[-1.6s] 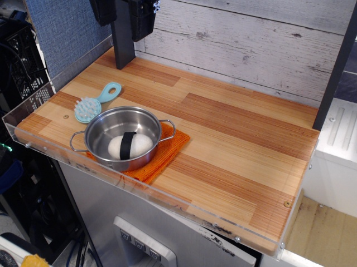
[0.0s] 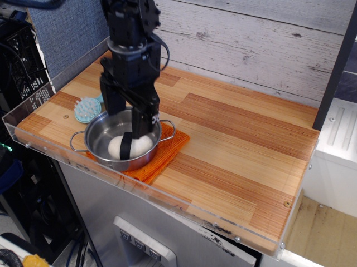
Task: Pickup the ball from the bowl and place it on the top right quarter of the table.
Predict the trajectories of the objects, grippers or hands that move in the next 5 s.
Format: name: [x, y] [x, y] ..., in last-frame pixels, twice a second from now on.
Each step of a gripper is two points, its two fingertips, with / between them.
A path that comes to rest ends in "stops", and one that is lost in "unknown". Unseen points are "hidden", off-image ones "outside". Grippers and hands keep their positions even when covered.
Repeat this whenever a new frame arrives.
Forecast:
white plush sushi ball: [130, 146] [127, 146] [117, 146] [109, 144] [139, 108] [185, 75] [255, 82] [249, 105] [244, 120] [242, 125] [243, 125]
black robot gripper: [113, 114]/[139, 137] [112, 129]/[137, 153] [106, 142]/[127, 161] [99, 143]/[119, 159] [128, 112]/[151, 125] [171, 83]/[199, 94] [238, 90]/[268, 99] [233, 110]/[262, 121] [226, 117]/[260, 130] [221, 102]/[261, 115] [210, 78]/[253, 91]

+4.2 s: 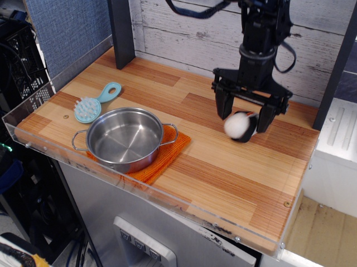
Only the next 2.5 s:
black robot gripper: [223, 118]/[261, 132] [220, 91]/[262, 104] [200, 69]/[243, 83] [183, 54]/[226, 69] [175, 46]/[217, 62] [170, 41]/[211, 58]

